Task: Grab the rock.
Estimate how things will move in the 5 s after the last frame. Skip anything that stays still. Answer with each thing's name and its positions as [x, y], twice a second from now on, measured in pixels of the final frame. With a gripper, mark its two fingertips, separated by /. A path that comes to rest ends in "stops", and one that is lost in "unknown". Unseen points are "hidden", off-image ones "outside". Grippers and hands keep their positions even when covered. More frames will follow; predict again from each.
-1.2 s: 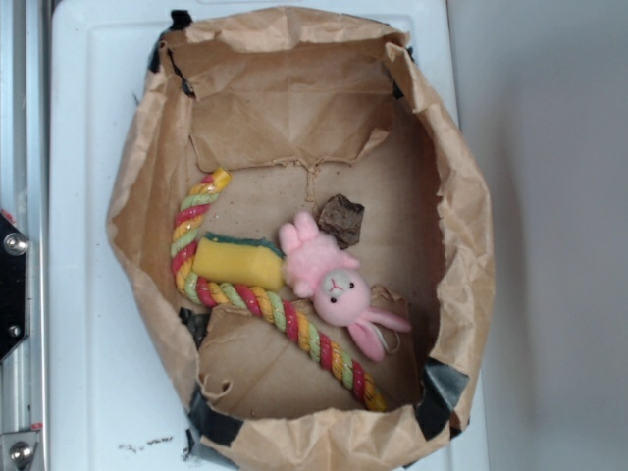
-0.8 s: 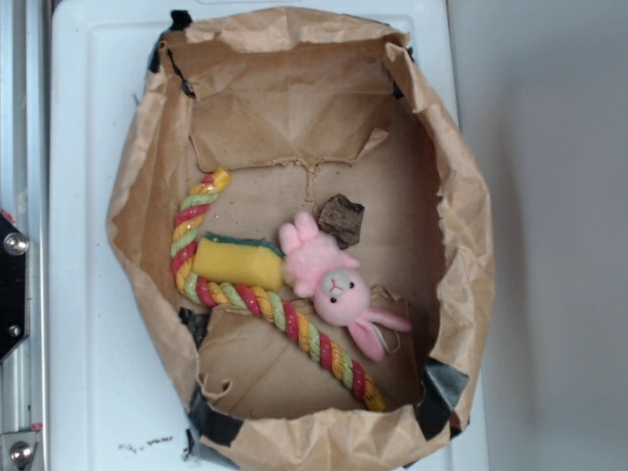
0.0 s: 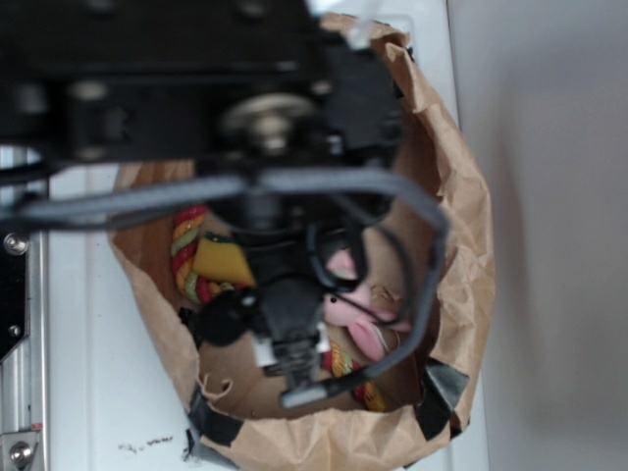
brown rock: hidden hidden hidden [341, 220] [341, 220] [341, 220] [333, 222] [324, 224] [308, 225] [297, 220] [291, 217]
pink plush bunny: [334, 283] [334, 283] [334, 283] [334, 283] [334, 283] [334, 283] [333, 284] [332, 285] [329, 286] [326, 289] [324, 293]
black robot gripper: [275, 211]/[290, 324] [294, 212]/[348, 303] [288, 206]/[352, 291] [293, 191]/[361, 261] [332, 162]/[392, 214] [342, 154]/[400, 199] [315, 164]/[375, 210] [300, 172]/[355, 218] [286, 178]/[336, 221] [268, 187]/[319, 232] [258, 198]/[309, 242]

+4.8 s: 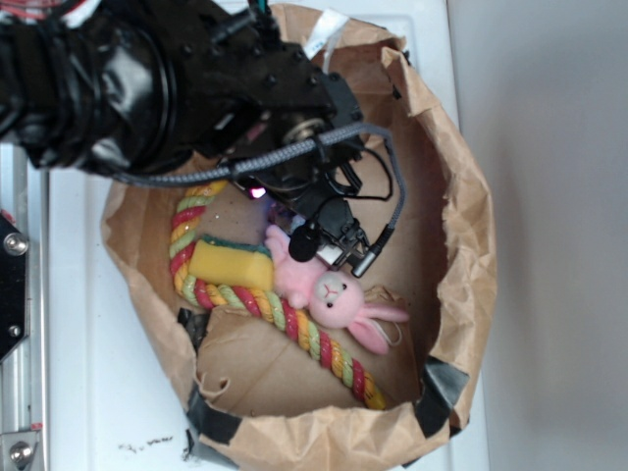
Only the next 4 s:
brown rock: [290, 217] [293, 218] hidden [313, 232] [312, 231] [311, 228] hidden hidden hidden
black robot gripper: [258, 193]/[309, 238] [257, 204]/[310, 247] [268, 214]/[317, 255] [281, 221]/[328, 260] [290, 222]/[326, 252] [292, 222]/[325, 246] [283, 244]/[314, 270] [272, 273]/[300, 301] [265, 289]/[292, 320]

